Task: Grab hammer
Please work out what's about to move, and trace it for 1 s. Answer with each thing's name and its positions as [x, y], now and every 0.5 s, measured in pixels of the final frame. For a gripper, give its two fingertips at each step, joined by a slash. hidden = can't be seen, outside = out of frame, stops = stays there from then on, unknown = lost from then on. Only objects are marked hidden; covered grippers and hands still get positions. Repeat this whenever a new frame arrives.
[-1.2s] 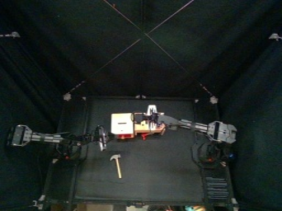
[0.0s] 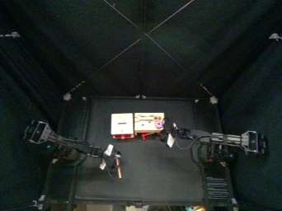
robot's left gripper: [123, 162]/[117, 171] [123, 169]/[115, 176] [124, 169]/[120, 173]

